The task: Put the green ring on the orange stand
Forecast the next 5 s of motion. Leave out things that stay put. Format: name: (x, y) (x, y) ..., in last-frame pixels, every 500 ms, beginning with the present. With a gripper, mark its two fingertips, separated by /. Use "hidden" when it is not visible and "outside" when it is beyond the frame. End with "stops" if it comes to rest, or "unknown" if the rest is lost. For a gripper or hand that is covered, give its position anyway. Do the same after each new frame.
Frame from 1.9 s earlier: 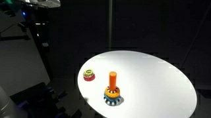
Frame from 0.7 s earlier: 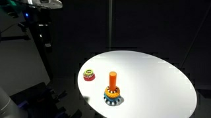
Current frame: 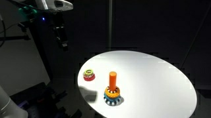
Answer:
gripper: (66, 52)/(62, 49) (75, 56)/(71, 51) (76, 58)/(72, 52) (77, 59)/(73, 53) (82, 61)/(77, 55) (84, 68)/(79, 62) (86, 73)/(81, 67) (89, 74)/(84, 68) stops

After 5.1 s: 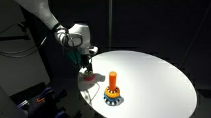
dark green ring: (89, 73) (89, 73) (89, 73) (89, 73) (92, 74) (96, 76) (99, 78) stops
lime green ring: (89, 72) (89, 72) (89, 72) (89, 71) (94, 73) (104, 77) (115, 82) (113, 86) (111, 87) stops
gripper: (89, 74)/(85, 69) (89, 75)/(84, 69) (89, 75)/(84, 70) (89, 76)/(84, 70) (88, 77)/(86, 73) (87, 76)/(87, 76) (89, 75)/(88, 75) (93, 76)/(91, 72) (95, 78)/(91, 72) (99, 80)/(95, 73) (101, 82)/(98, 76)

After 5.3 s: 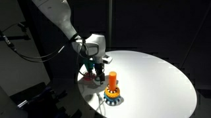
dark green ring: (99, 78) (99, 78) (99, 78) (99, 78) (99, 79) (99, 78) (99, 75) (99, 69) (100, 65) (100, 63) (103, 65)
gripper: (102, 84)/(98, 77) (102, 85)/(99, 79) (102, 86)/(98, 79) (102, 85)/(99, 80) (101, 83)/(100, 81) (101, 82)/(101, 81) (101, 78)/(100, 77) (101, 73)/(101, 72) (102, 68)/(101, 67) (101, 66)/(101, 65) (104, 68)/(104, 67)

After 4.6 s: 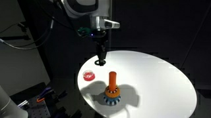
dark green ring: (100, 63) (104, 65) (107, 68) (110, 70) (113, 72) (113, 72) (113, 73) (113, 73) (112, 80) (112, 89) (112, 89)
gripper: (102, 66)/(101, 65) (105, 69)/(104, 68) (108, 73)/(108, 72) (113, 75)/(112, 74) (114, 76)/(114, 75) (114, 77)/(114, 76) (113, 77)/(113, 76) (113, 78)/(113, 76) (113, 81)/(112, 73) (110, 81)/(110, 71) (100, 74)/(98, 66)

